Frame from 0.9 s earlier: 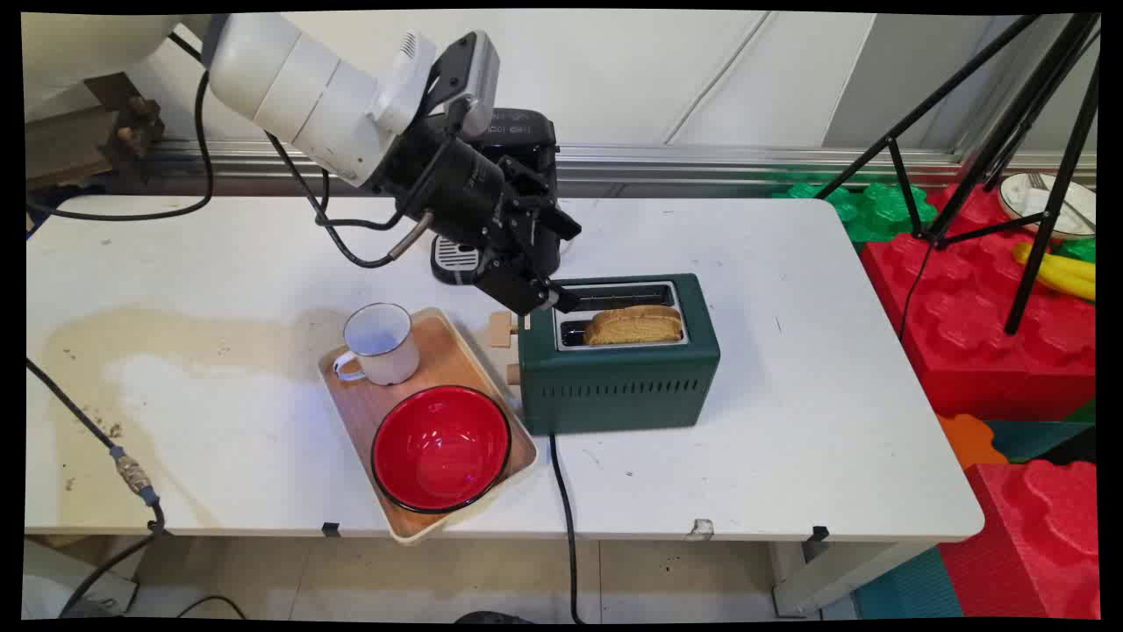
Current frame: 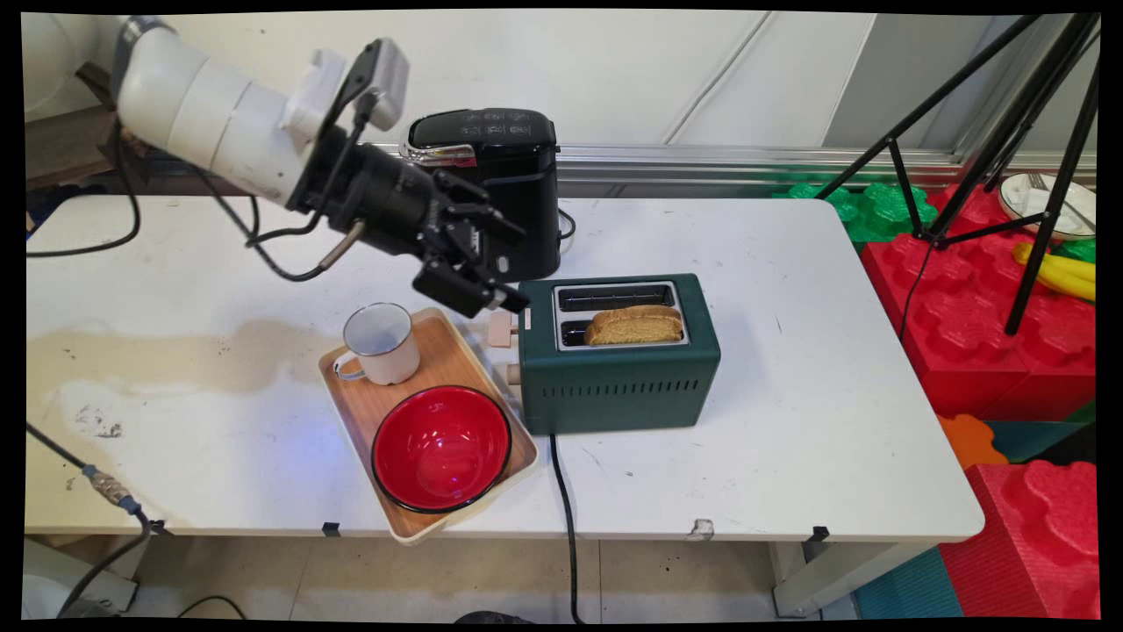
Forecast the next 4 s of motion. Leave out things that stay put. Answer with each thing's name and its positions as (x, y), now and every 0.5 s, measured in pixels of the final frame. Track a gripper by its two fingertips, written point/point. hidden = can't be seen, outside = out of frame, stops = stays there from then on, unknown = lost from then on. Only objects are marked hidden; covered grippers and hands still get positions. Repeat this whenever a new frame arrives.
beige toaster lever: (500, 328) (500, 328) (500, 328) (500, 328) (500, 328) (500, 328) (500, 328) (503, 336) (508, 349)
black robot gripper: (525, 305)/(521, 235) (496, 317)/(492, 251) (487, 317)/(484, 265) (491, 306)/(492, 290) (496, 312)/(498, 303) (503, 322)/(507, 314) (510, 325)/(513, 316) (516, 331)/(519, 323) (519, 346)/(522, 337)

